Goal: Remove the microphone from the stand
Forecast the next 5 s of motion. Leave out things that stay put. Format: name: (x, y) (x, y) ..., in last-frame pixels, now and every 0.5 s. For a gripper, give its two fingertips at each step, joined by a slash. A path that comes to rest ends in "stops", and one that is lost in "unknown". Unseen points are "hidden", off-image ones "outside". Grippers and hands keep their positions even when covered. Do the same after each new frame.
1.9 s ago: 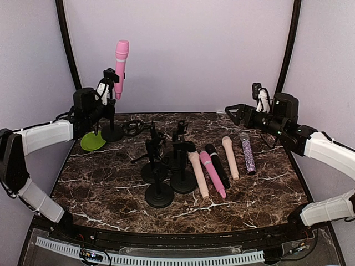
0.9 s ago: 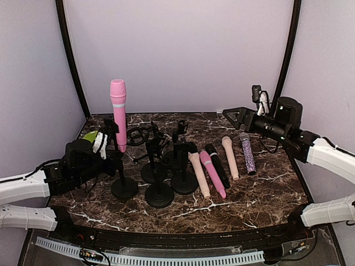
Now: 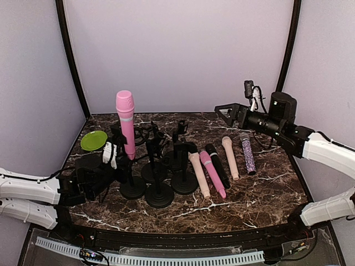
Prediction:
pink microphone with white band: (126, 123) (122, 123) (120, 128) (119, 127) (121, 124) (133, 116) (140, 112) (143, 110) (143, 102) (129, 60) (148, 26)
black microphone stand: (127, 168) (127, 167) (126, 167) (125, 167) (126, 166) (129, 164) (130, 163) (130, 163) (127, 157) (120, 129) (137, 101)
robot's left gripper: (127, 154)/(134, 157) (111, 153)/(127, 159) (106, 149)/(120, 154) (113, 159)/(124, 163) (113, 163)/(124, 168) (121, 170)/(131, 177) (127, 171)/(134, 176) (131, 177)/(133, 179) (127, 173)/(129, 175) (123, 149)/(125, 151) (142, 121)/(143, 123)
robot's right gripper: (215, 109)/(228, 111) (204, 99)/(216, 99) (168, 114)/(182, 105) (112, 130)/(134, 116) (110, 119)/(120, 113) (130, 103)/(137, 100) (130, 103)/(136, 101) (137, 99)/(144, 97) (140, 90)/(148, 90) (155, 67)/(170, 64) (157, 99)/(165, 93)

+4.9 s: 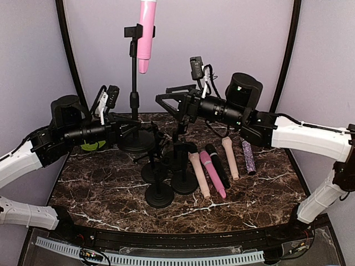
pink microphone with white band: (146, 23) (155, 37) (151, 36) (154, 37) (159, 38) (151, 33) (142, 30) (145, 33) (148, 36) (149, 36) (152, 36)
black microphone stand: (135, 99) (143, 109) (140, 109) (142, 110) (145, 115) (140, 110) (132, 104) (132, 104) (133, 106) (134, 106) (137, 108)
robot's left gripper: (138, 122)/(140, 124) (146, 132)/(147, 135) (144, 131)/(146, 134) (145, 133)/(146, 135) (148, 140)/(149, 143) (146, 136)/(146, 140) (136, 125)/(138, 127) (136, 126)/(138, 128) (137, 128)/(139, 130) (137, 128)/(139, 130) (140, 131)/(141, 133)
robot's right gripper: (157, 98)/(167, 91) (139, 112)/(148, 108) (134, 108)/(142, 105) (136, 109)/(141, 106) (141, 118)/(142, 114) (147, 118)/(152, 109) (159, 104)/(173, 102) (133, 114)/(148, 111) (131, 115)/(140, 112) (129, 110)/(138, 107) (133, 111)/(137, 109)

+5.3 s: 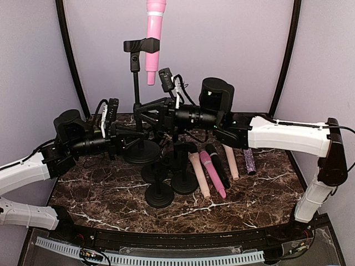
pink microphone with white band: (154, 36) (142, 46) (128, 58) (164, 70) (186, 86) (183, 85) (153, 93) (132, 119) (133, 128) (134, 133) (136, 135)
black microphone stand: (139, 109) (138, 115) (137, 122) (151, 138) (156, 147) (152, 142) (133, 145) (123, 161) (125, 166) (127, 169) (129, 171)
robot's left gripper: (144, 134)/(144, 136) (145, 138)/(145, 141) (142, 132)/(142, 135) (155, 146)/(154, 149) (158, 159)/(157, 163) (155, 148)/(155, 152) (133, 151)/(135, 154) (124, 163)/(127, 166) (127, 167)/(130, 169) (129, 170)/(132, 172) (129, 171)/(135, 175)
robot's right gripper: (135, 114)/(138, 111) (140, 121)/(142, 114) (154, 119)/(161, 109) (167, 95)/(174, 83) (182, 81)/(180, 67) (180, 73)/(179, 68) (131, 87)/(136, 81) (120, 117)/(125, 111) (121, 125)/(127, 119) (123, 130)/(129, 125) (124, 134)/(130, 128)

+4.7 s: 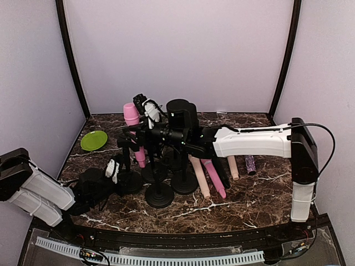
pink microphone with white band: (135, 134) (136, 136) (137, 138) (140, 138) (141, 139) (142, 140) (142, 143) (141, 144) (141, 144) (145, 139) (169, 118)
black microphone stand: (128, 170) (130, 171) (131, 173) (132, 173) (132, 174) (132, 175) (131, 181) stops
robot's left gripper: (130, 171)/(133, 173) (127, 170)/(136, 177) (115, 165)/(130, 175) (118, 153)/(131, 162) (112, 143)/(122, 153) (121, 149)/(125, 161) (121, 143)/(126, 157) (126, 149)/(128, 159) (126, 151)/(127, 156) (125, 150)/(126, 156) (122, 148)/(124, 153)
robot's right gripper: (123, 131)/(129, 125) (125, 134)/(131, 129) (127, 135)/(133, 129) (130, 134)/(136, 128) (131, 136)/(136, 130) (132, 139)/(136, 133) (132, 143)/(134, 137) (131, 143)/(133, 137) (131, 143)/(133, 137) (135, 136)/(138, 131) (154, 112)/(159, 108)

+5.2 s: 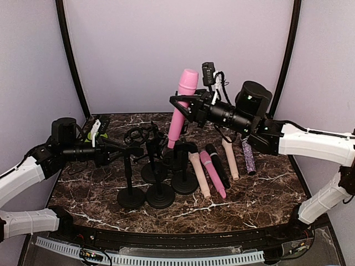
pink microphone with white band: (181, 107) (193, 112) (196, 117) (196, 117) (197, 117) (197, 118) (201, 118) (204, 119) (219, 125) (225, 135) (225, 145)
black microphone stand: (130, 181) (130, 180) (131, 180) (128, 171) (131, 174) (132, 176) stops
robot's left gripper: (123, 147)/(125, 151) (120, 145)/(124, 148) (124, 146)/(128, 150) (121, 141)/(126, 146) (122, 144)/(127, 149) (123, 147)/(127, 151) (114, 144)/(123, 151) (105, 132)/(118, 138) (98, 103)/(114, 105) (88, 121)/(104, 122) (83, 117)/(100, 120)
robot's right gripper: (171, 99)/(177, 95) (184, 109)/(190, 105) (187, 110)/(193, 106) (187, 110)/(193, 106) (188, 109)/(194, 106) (188, 109)/(194, 106) (191, 110)/(198, 107) (195, 110)/(201, 107) (210, 114)/(218, 113) (226, 138)/(234, 137) (221, 146)/(229, 145)

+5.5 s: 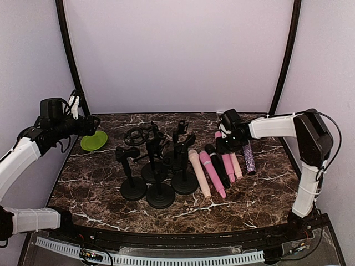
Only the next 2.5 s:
robot's left gripper: (83, 118)/(100, 121) (84, 118)/(100, 121) (82, 123)/(99, 123) (83, 130)/(101, 128) (73, 143)/(89, 140) (74, 144)/(90, 143)
robot's right gripper: (217, 150)/(225, 149) (213, 149)/(223, 149) (210, 140)/(226, 140) (239, 125)/(256, 129) (272, 131)/(289, 138) (276, 137)/(294, 143)

